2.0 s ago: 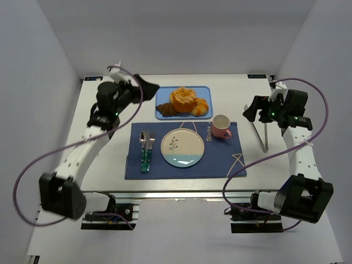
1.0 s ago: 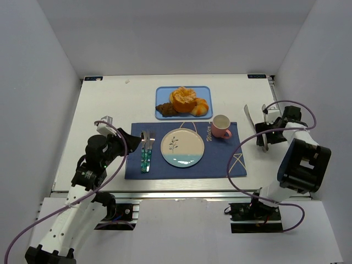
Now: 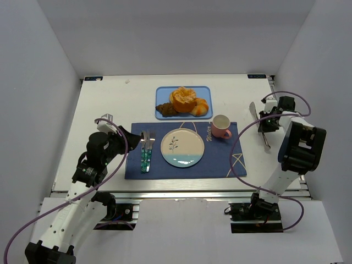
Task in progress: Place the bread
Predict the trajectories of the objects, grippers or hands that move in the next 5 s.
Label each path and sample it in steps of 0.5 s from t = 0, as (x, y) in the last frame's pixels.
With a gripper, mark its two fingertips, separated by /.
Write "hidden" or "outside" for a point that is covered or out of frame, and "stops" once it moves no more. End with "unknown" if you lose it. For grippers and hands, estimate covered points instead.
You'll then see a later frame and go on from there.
metal tongs: (260, 124) (242, 90) (214, 92) (207, 95) (206, 97) (206, 99) (209, 94) (211, 132) (209, 135) (206, 111) (201, 100)
large round orange bread: (184, 100) (184, 100) (184, 100) (184, 100) (184, 100) (184, 98) (184, 92) (182, 138) (182, 145) stops
robot's right gripper: (260, 131)/(261, 131) (243, 95)/(249, 94) (214, 95)/(220, 96) (207, 99)/(213, 99) (207, 100)/(213, 100) (207, 105)/(210, 105) (209, 98)/(211, 98) (211, 132)/(213, 132) (210, 144)/(215, 142) (207, 118)/(212, 115) (202, 104)/(207, 104)

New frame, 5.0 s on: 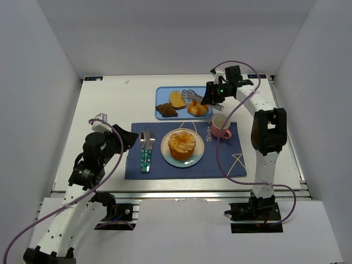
metal tongs: (201, 100) (200, 101) (198, 102) (210, 93) (212, 136) (211, 135) (206, 120) (194, 112) (186, 111) (184, 111) (192, 121)
yellow bread slice: (177, 100) (177, 100) (176, 100) (184, 86) (181, 135) (182, 141) stops
brown chocolate croissant: (166, 110) (166, 110) (166, 111) (166, 111) (166, 111) (166, 111) (166, 111) (166, 111) (166, 111) (166, 111) (170, 117)
robot's right gripper: (202, 104)/(207, 103) (200, 105)/(205, 105) (197, 107)/(199, 107) (207, 97)/(209, 97) (214, 144)/(215, 143) (215, 147)/(218, 144) (211, 128)/(215, 125) (193, 118)/(199, 118) (187, 114)/(194, 112) (186, 116)/(191, 114) (191, 108)/(196, 106)

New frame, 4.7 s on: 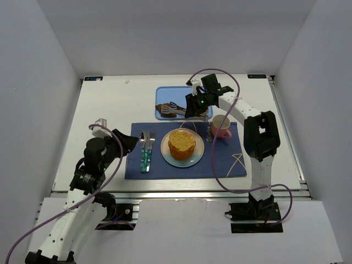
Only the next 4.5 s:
metal tongs: (184, 112) (197, 127) (206, 137) (207, 139) (208, 140) (208, 141) (208, 139) (228, 122) (255, 116) (255, 124)
brown chocolate croissant: (166, 111) (173, 121) (178, 129) (179, 132) (179, 134) (180, 137) stops
robot's right gripper: (186, 116)/(191, 114) (200, 112)/(204, 109) (210, 146)/(214, 141) (211, 145)/(214, 140) (212, 146)/(215, 140) (211, 148)/(216, 142) (210, 147)/(215, 139) (222, 120)/(222, 119) (256, 122)/(257, 122) (251, 131)/(264, 131)

